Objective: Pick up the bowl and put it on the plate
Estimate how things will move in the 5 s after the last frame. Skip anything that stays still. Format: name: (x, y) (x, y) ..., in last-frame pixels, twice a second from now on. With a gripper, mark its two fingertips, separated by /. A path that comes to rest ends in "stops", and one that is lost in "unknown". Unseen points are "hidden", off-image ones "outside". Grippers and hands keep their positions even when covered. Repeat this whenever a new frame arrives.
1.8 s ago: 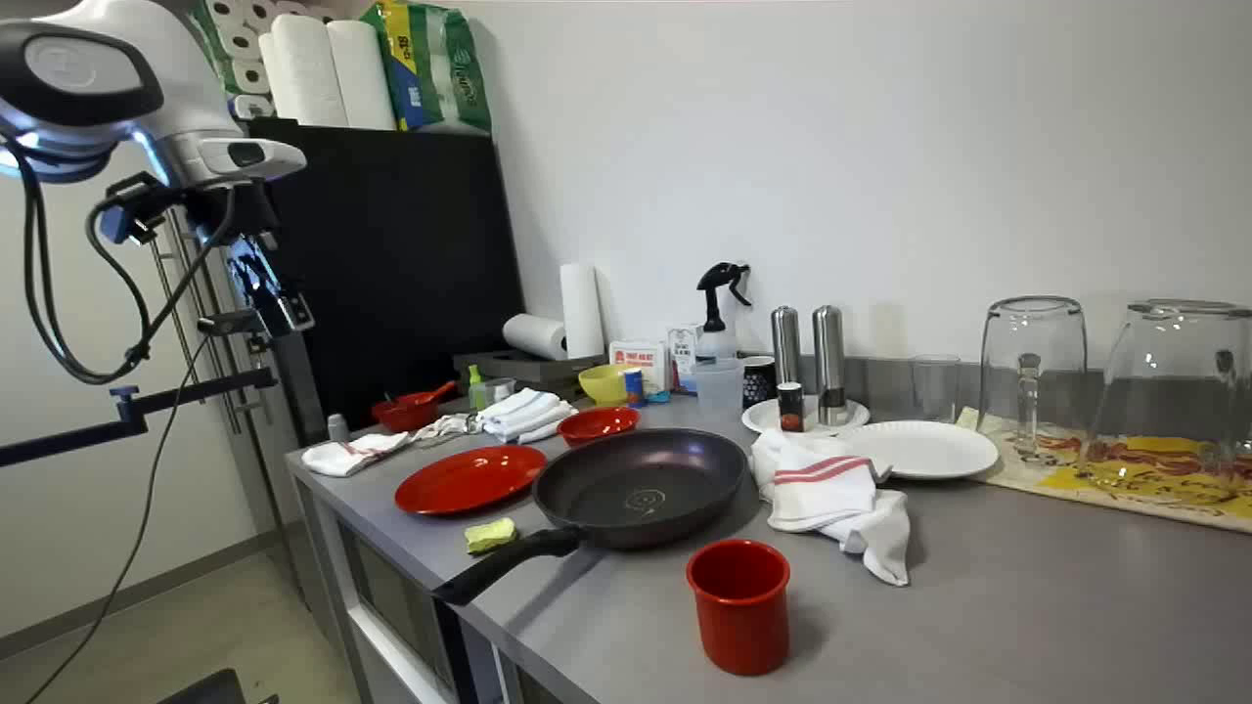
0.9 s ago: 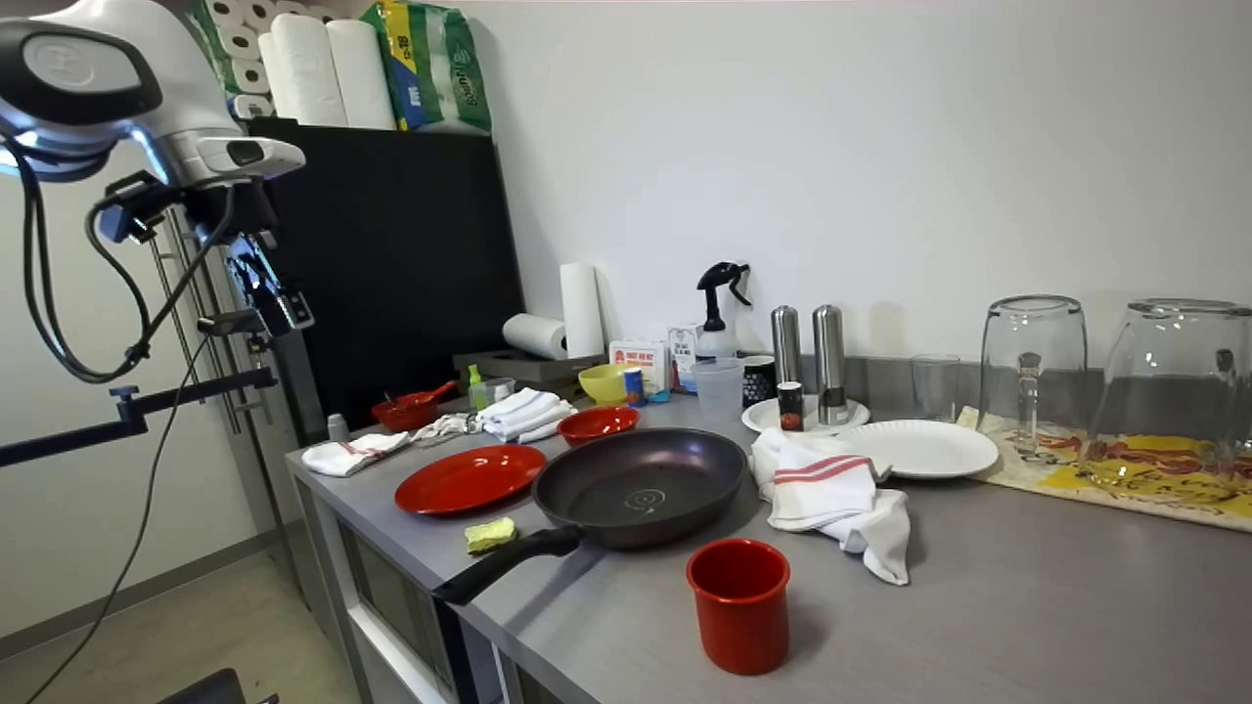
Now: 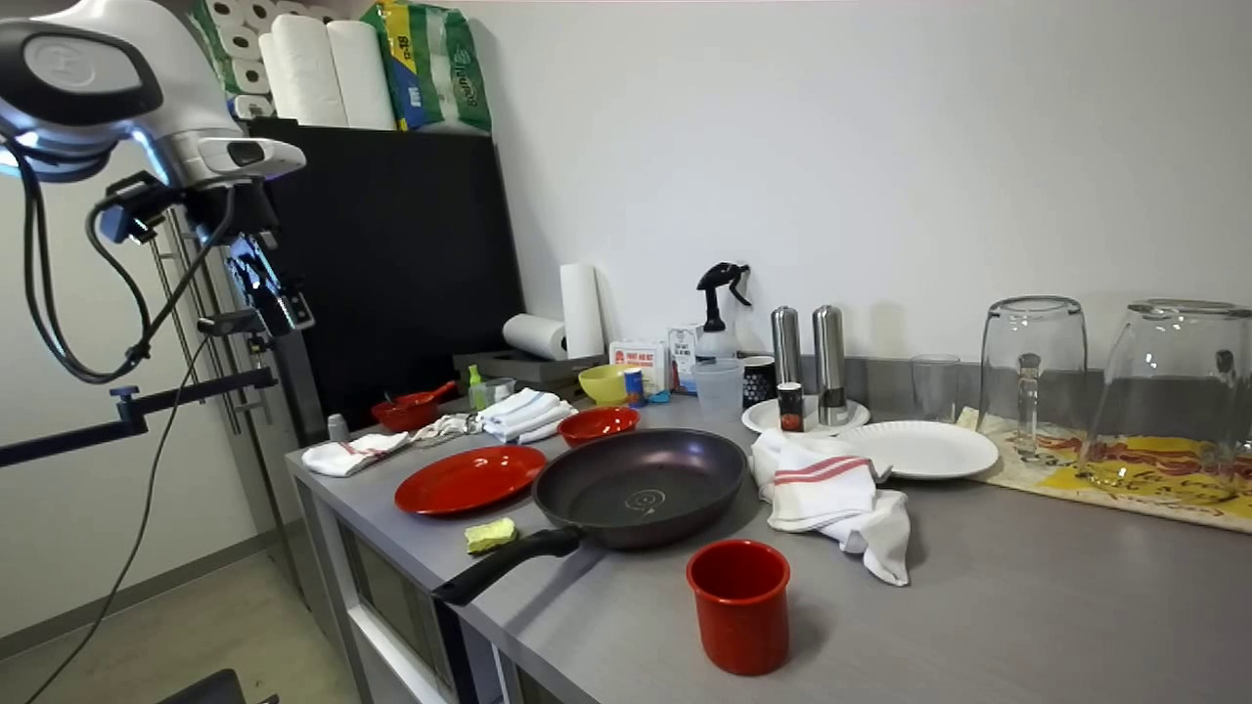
gripper: (306, 328)/(285, 335) (307, 328)/(286, 335) (343, 346)/(319, 350) (407, 370)/(383, 370) (462, 346)/(441, 343) (501, 321)/(481, 317) (520, 339)/(516, 329) (524, 356)/(534, 343) (528, 376)/(543, 362) (535, 396)/(549, 381) (542, 419)/(556, 404)

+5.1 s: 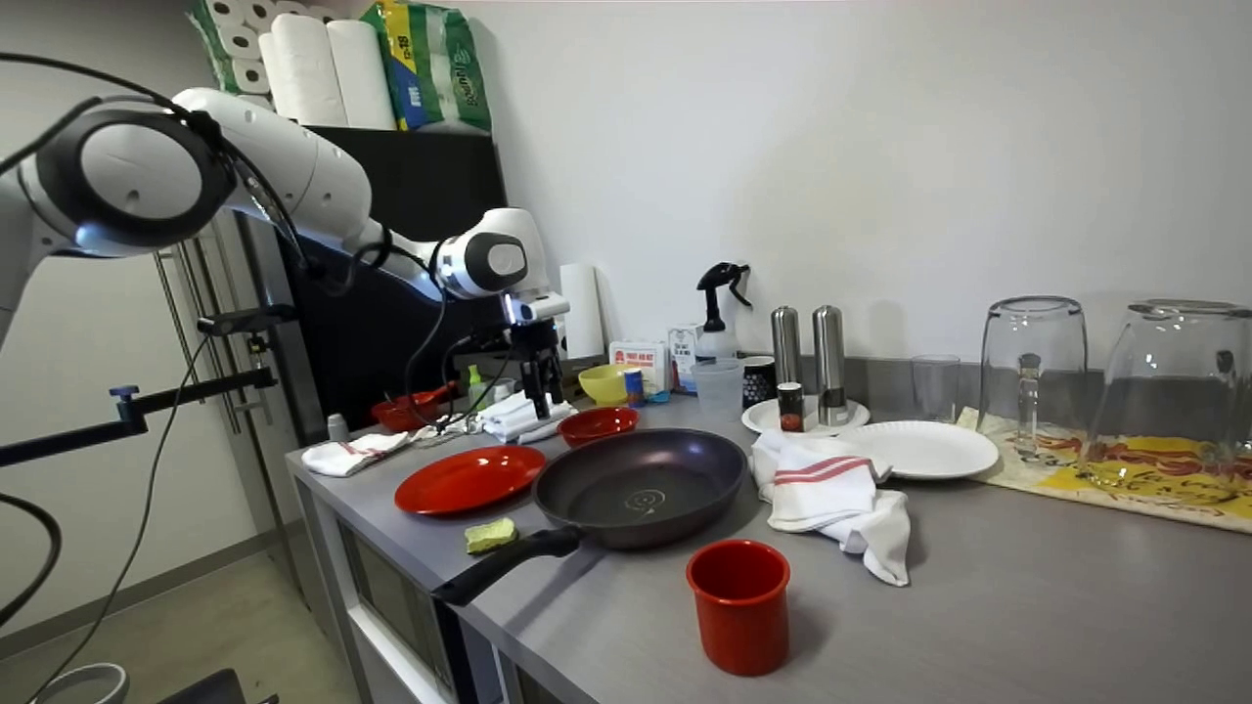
gripper: (544, 420)/(558, 405) (551, 418)/(564, 402) (557, 418)/(569, 400) (558, 417)/(570, 399) (558, 417)/(570, 399) (558, 426)/(571, 408) (569, 444)/(582, 423) (577, 441)/(590, 419) (573, 441)/(588, 420) (571, 447)/(586, 427) (577, 457)/(587, 445)

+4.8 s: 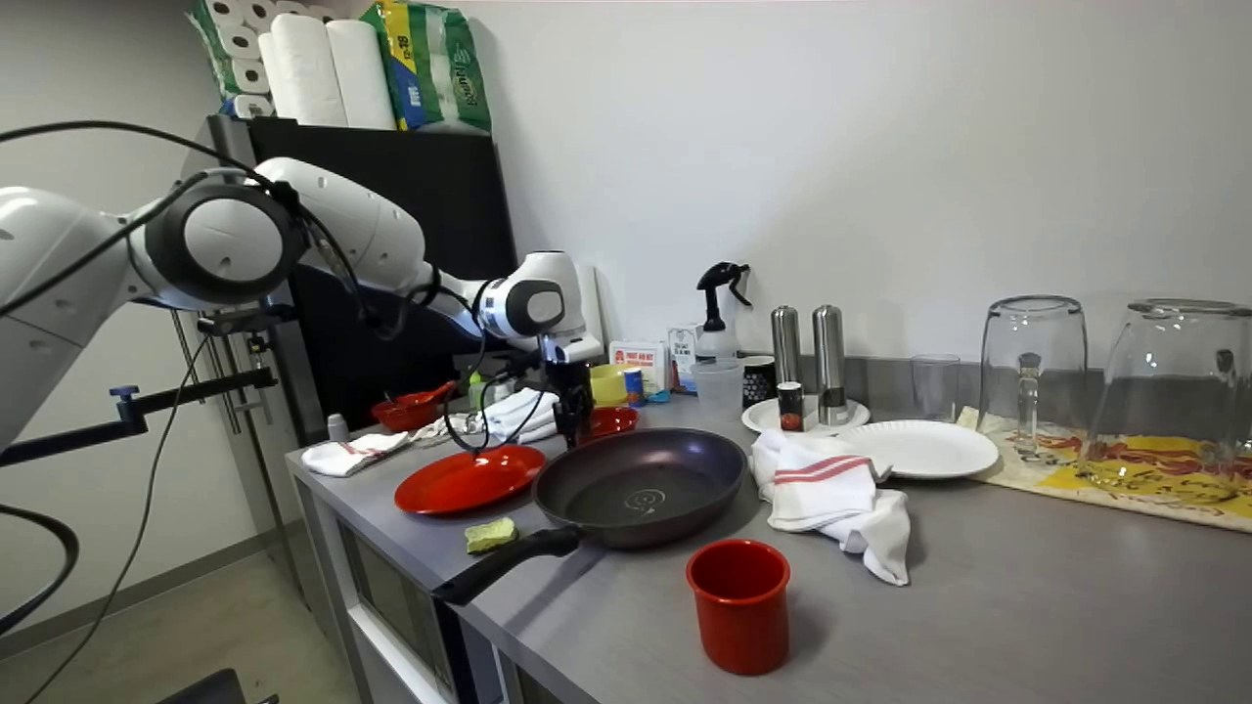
small red bowl: (599, 426) (598, 425) (597, 424) (596, 408) (602, 375) (615, 359) (630, 371) (621, 374) (587, 377) (556, 395) (521, 414)
gripper: (574, 454)/(587, 438) (581, 456)/(585, 451) (585, 444)/(587, 442) (585, 426)/(586, 424) (587, 385)/(589, 383) (602, 370)/(604, 368) (613, 390)/(616, 388) (598, 392)/(600, 390) (556, 390)/(559, 388) (532, 410)/(534, 408) (502, 428)/(505, 427)

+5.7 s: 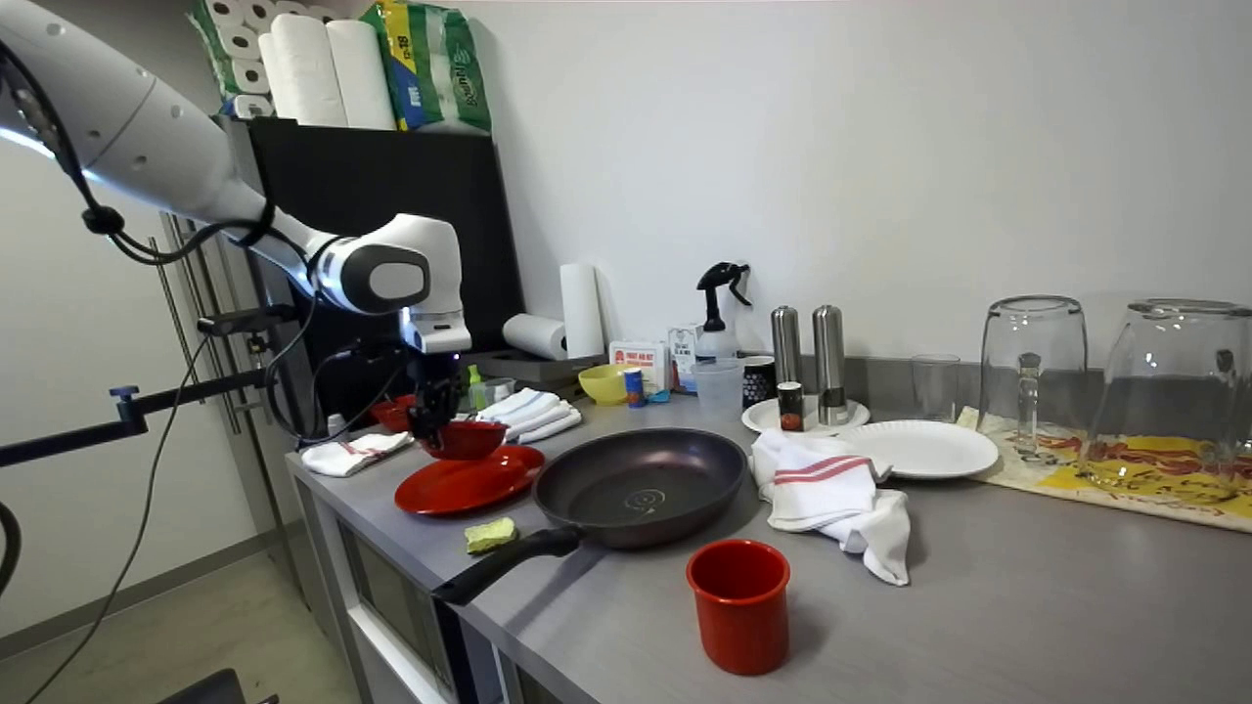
small red bowl: (464, 440) (456, 438) (438, 454) (440, 459) (442, 463) stops
gripper: (439, 452)/(441, 450) (431, 454)/(434, 452) (417, 471)/(419, 469) (425, 483)/(426, 480) (433, 483)/(435, 480) (436, 489)/(437, 486) (441, 498)/(442, 495) (443, 502)/(449, 480) (449, 487)/(458, 451) (480, 453)/(487, 421) (498, 439)/(515, 409)

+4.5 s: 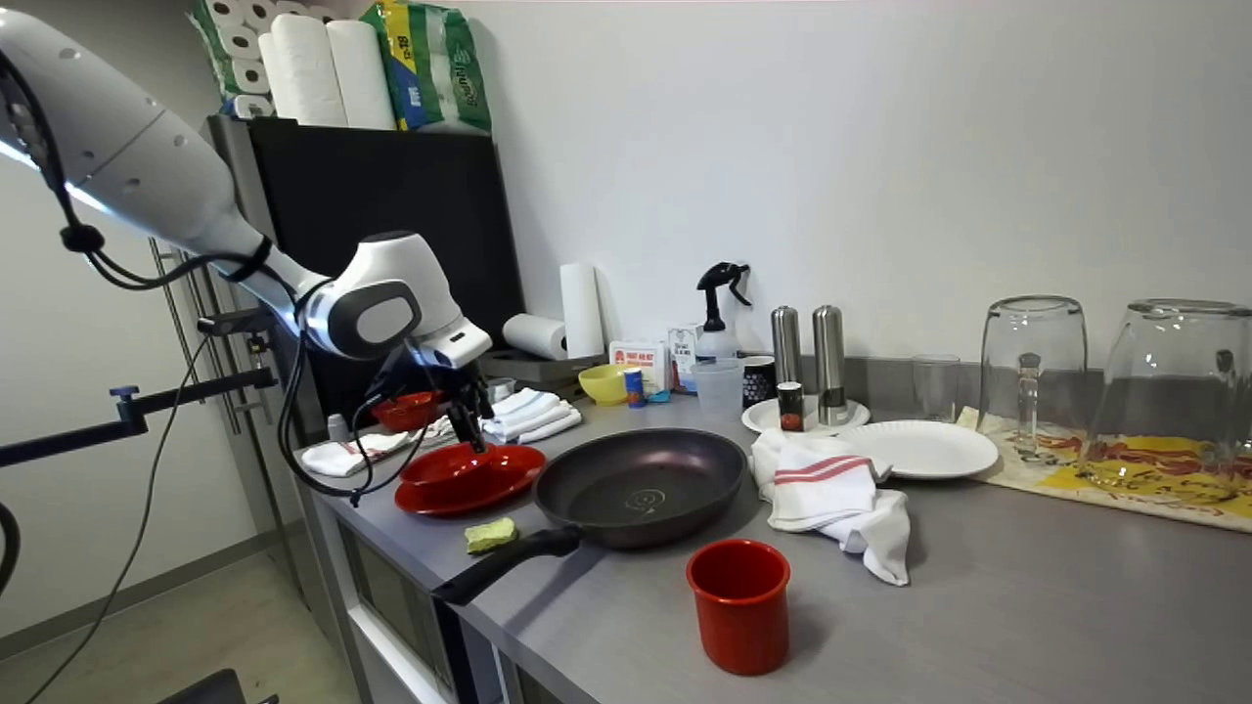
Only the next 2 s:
gripper: (483, 451)/(490, 419) (499, 438)/(516, 408) (504, 437)/(508, 413) (515, 428)/(506, 412) (512, 425)/(503, 411)

